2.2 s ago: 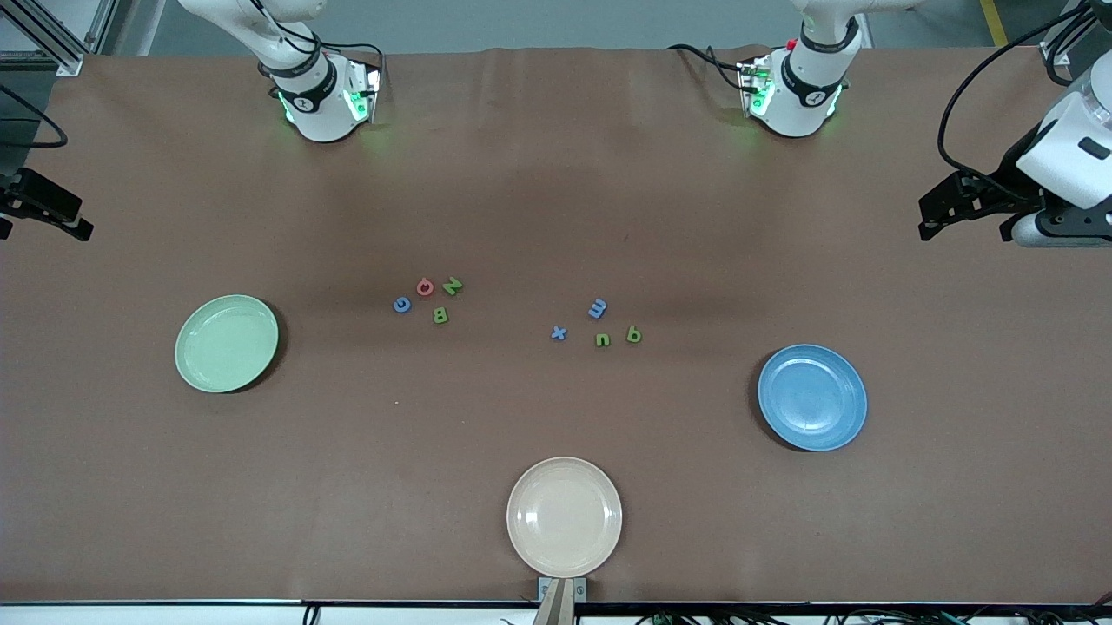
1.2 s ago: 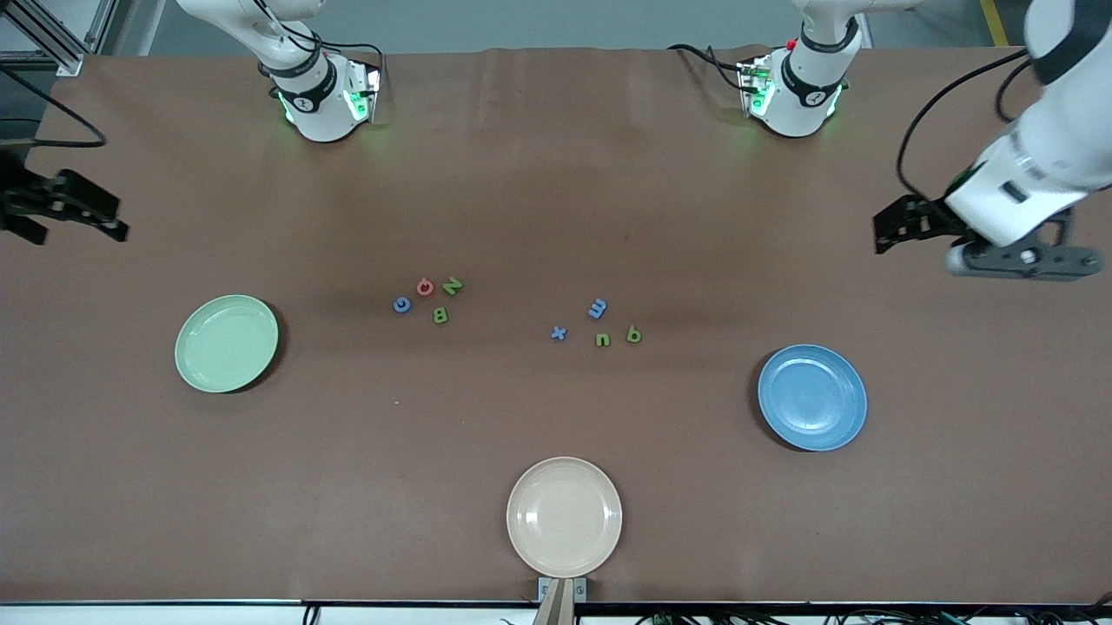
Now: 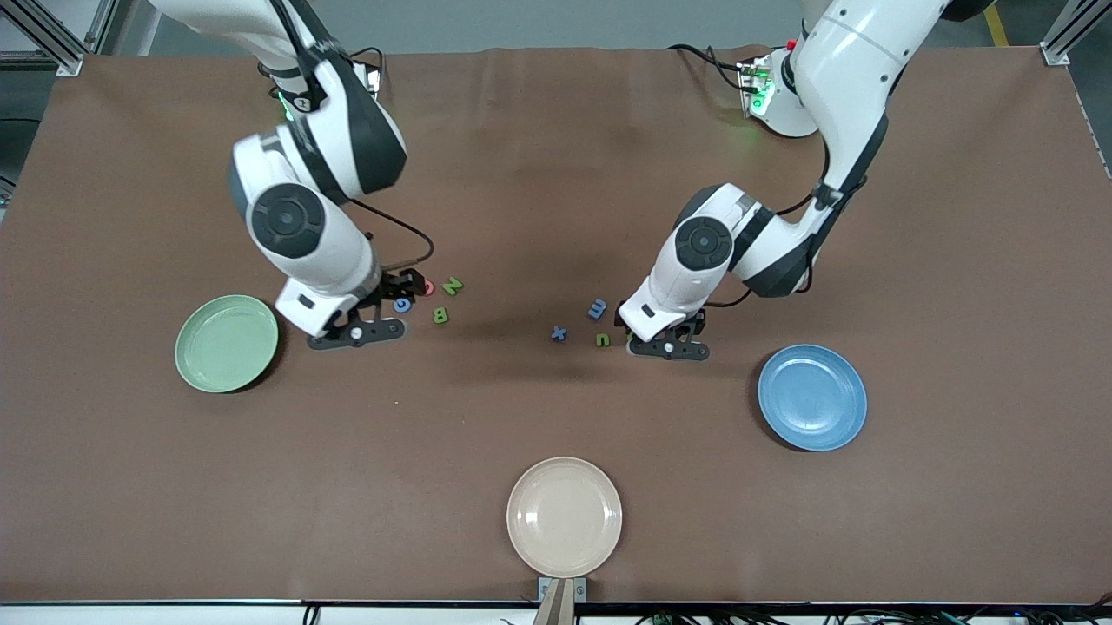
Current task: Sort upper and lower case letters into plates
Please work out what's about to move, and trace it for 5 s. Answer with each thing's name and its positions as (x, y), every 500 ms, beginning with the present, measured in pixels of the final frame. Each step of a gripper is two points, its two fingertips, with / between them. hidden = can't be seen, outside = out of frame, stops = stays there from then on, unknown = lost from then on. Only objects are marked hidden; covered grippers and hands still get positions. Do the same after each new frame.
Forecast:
robot's left gripper: (629, 330)/(674, 334) (619, 329)/(654, 335) (621, 333)/(649, 339) (628, 338)/(641, 340) (700, 369)/(715, 369) (795, 388)/(810, 386) (821, 385)/(836, 381) (809, 395)/(851, 384) (717, 386)/(763, 368) (627, 354)/(671, 344) (592, 344)/(628, 340)
robot's right gripper: (354, 304)/(409, 295) (394, 319)/(442, 309) (407, 323)/(450, 310) (418, 325)/(452, 314) (426, 321)/(454, 312) (430, 320)/(450, 314) (433, 319)/(446, 315) (404, 313)/(417, 310) (297, 315)/(311, 310) (217, 325)/(231, 321) (231, 332)/(244, 327)

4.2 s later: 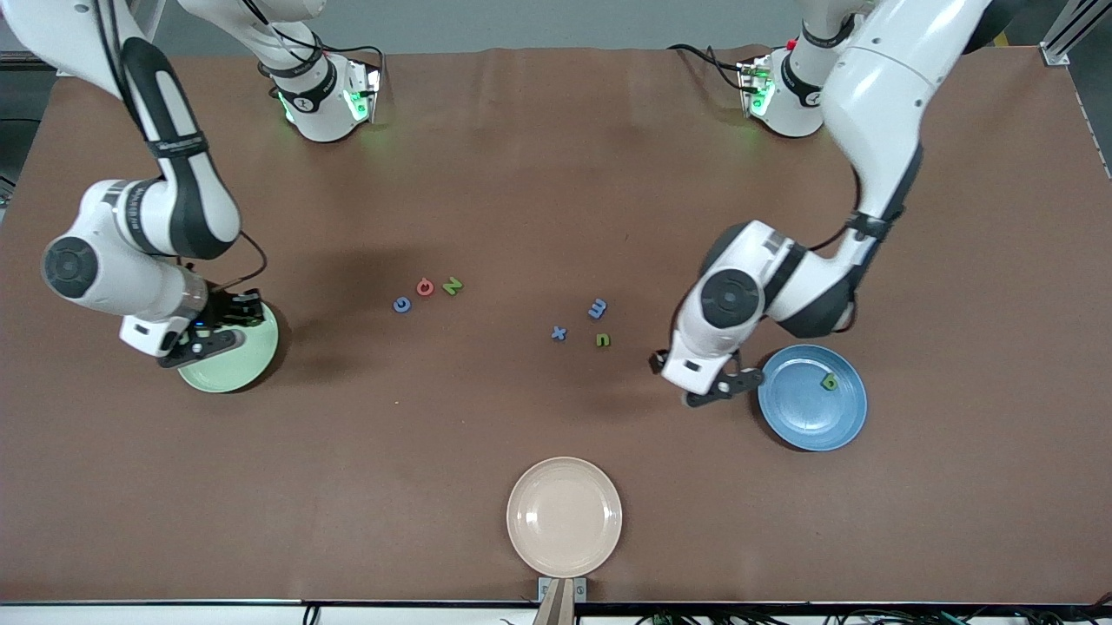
green lowercase n: (603, 340) hidden hidden hidden hidden hidden hidden hidden (806, 396) stops
robot's left gripper: (667, 367)/(713, 352) (605, 352)/(645, 345) (588, 338)/(620, 334) (593, 338)/(616, 335) (626, 366)/(638, 364) (738, 395)/(751, 390) (805, 394)/(817, 389) (779, 397)/(819, 378) (659, 360)/(699, 335) (595, 334)/(623, 301) (588, 325)/(612, 292)
robot's right gripper: (248, 322)/(261, 317) (219, 326)/(232, 322) (235, 334)/(248, 329) (219, 330)/(257, 317) (253, 316)/(298, 317) (333, 308)/(371, 323) (374, 299)/(408, 318) (389, 296)/(417, 311) (395, 299)/(414, 309) stops

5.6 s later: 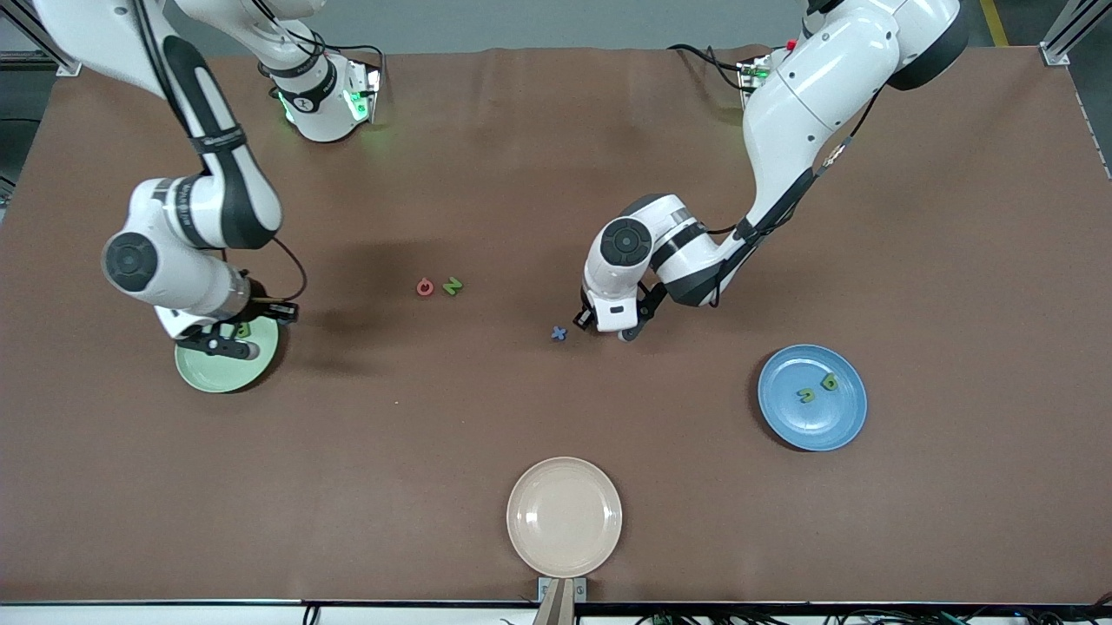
robot's left gripper: (586, 320)/(601, 300) (610, 343)/(621, 329) (688, 392)/(704, 380) (780, 398)/(799, 388) (802, 386)/(821, 376) (786, 382)/(818, 365) (748, 389)/(790, 364) (648, 367)/(688, 341) (596, 353)/(629, 326) (562, 344)/(587, 315) (559, 351)/(577, 324)
robot's right gripper: (278, 314)/(294, 317) (226, 332)/(243, 331) (235, 342)/(251, 341) (240, 347)/(256, 345) (231, 346)/(263, 343) (253, 320)/(299, 319) (349, 286)/(395, 292) (383, 283)/(424, 290) (398, 285)/(434, 293) stops

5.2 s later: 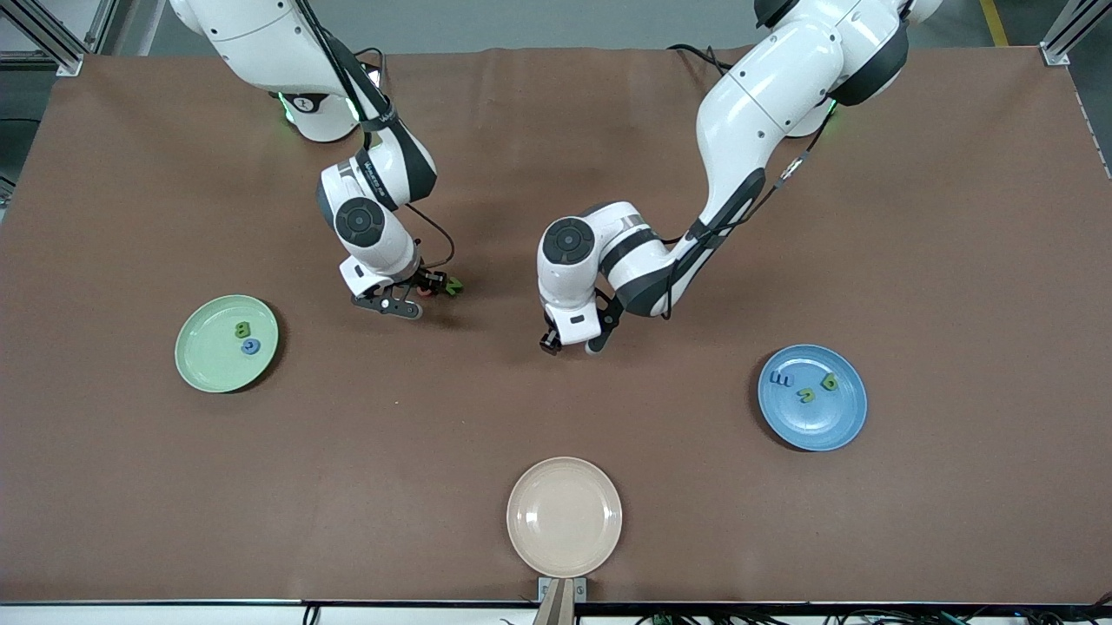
red letter Q: (424, 288) (424, 288) (424, 288) hidden hidden (193, 316) (206, 324) (217, 328) stops
robot's left gripper: (557, 347)/(572, 320) (554, 345)/(567, 322) (552, 345)/(564, 325) (554, 342)/(563, 326) (556, 342)/(562, 331) (616, 372)/(623, 361) (720, 386)/(730, 376) (810, 386)/(821, 377) (831, 395)/(841, 387) (842, 407)/(855, 397) (839, 423)/(880, 396)
robot's right gripper: (406, 283)/(436, 289) (413, 285)/(434, 289) (415, 285)/(431, 289) (399, 279)/(416, 282) (261, 294)/(279, 291) (186, 318)/(204, 314) (204, 333)/(222, 329) (209, 332)/(226, 328) (190, 323)/(233, 312) (277, 275)/(325, 282) (403, 256)/(441, 279)

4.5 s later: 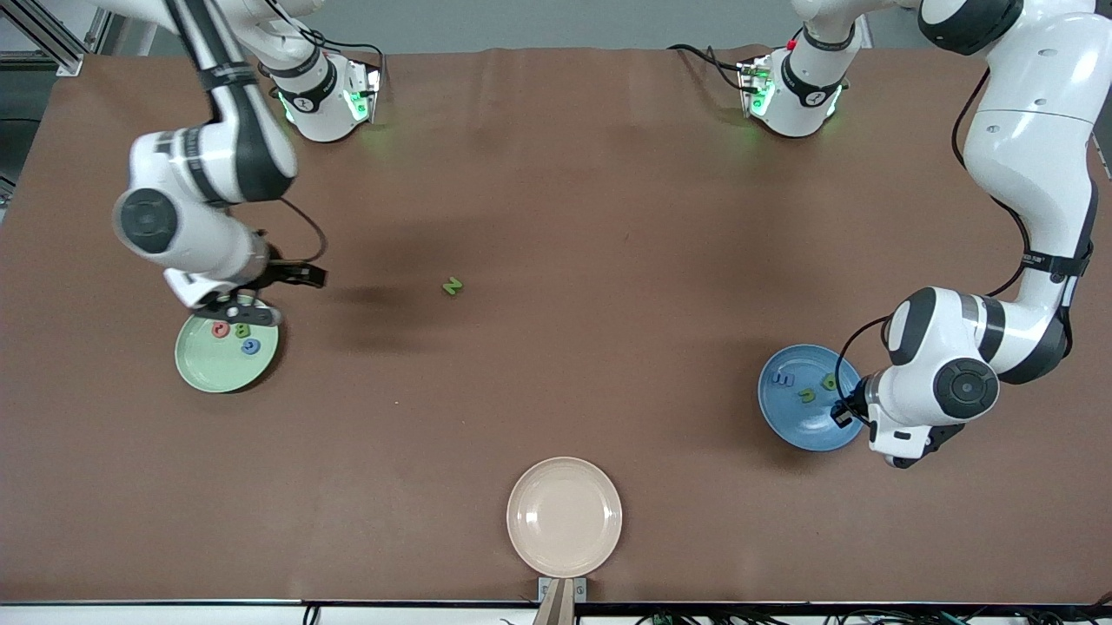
green capital N: (452, 286) (452, 286) (452, 286) (452, 286) (452, 286) hidden hidden hidden hidden (217, 359) (224, 364)
robot's left gripper: (841, 406)/(854, 396) (839, 422)/(878, 396) (870, 426)/(916, 396) (909, 386)/(967, 362) (929, 316)/(999, 301) (950, 258)/(1022, 247) (937, 216)/(1008, 207) (936, 216)/(1007, 208) (933, 218)/(1004, 212) (918, 220)/(990, 215) (919, 220)/(991, 216)
robot's right gripper: (267, 278)/(316, 283) (397, 256)/(436, 279) (431, 269)/(466, 292) (435, 274)/(465, 294) (444, 278)/(465, 293) (447, 281)/(460, 290) (444, 279)/(457, 287) (336, 290)/(353, 296) (229, 322)/(246, 321) (210, 356)/(227, 353) (213, 365)/(232, 361)

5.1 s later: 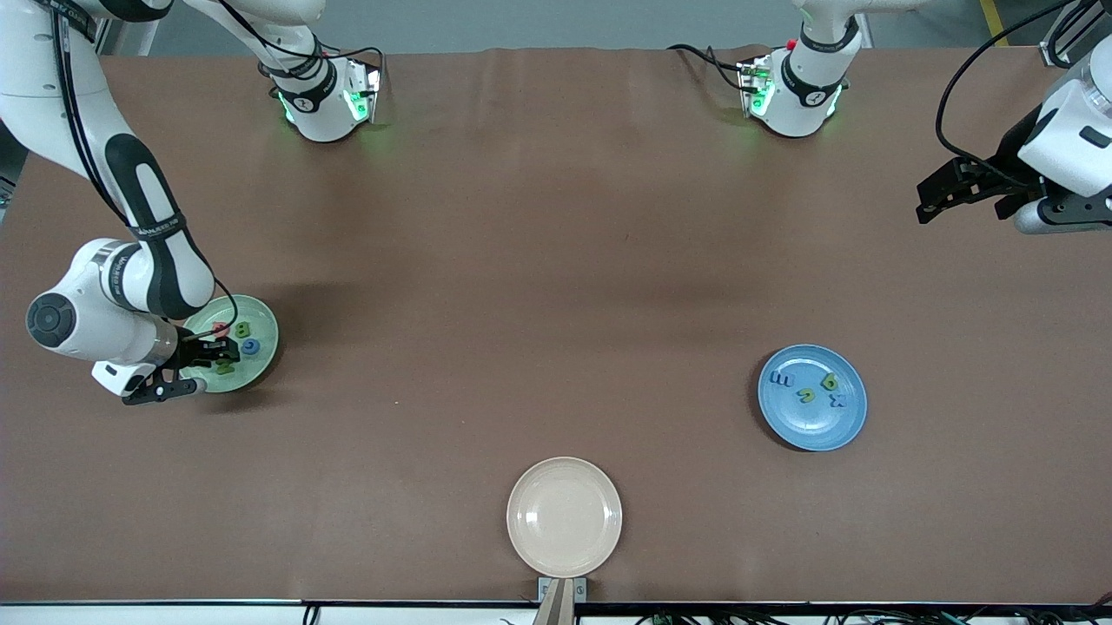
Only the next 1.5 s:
robot's right gripper: (210, 362)/(235, 357) (156, 295)/(207, 293) (102, 209)/(165, 209) (35, 195)/(111, 195)

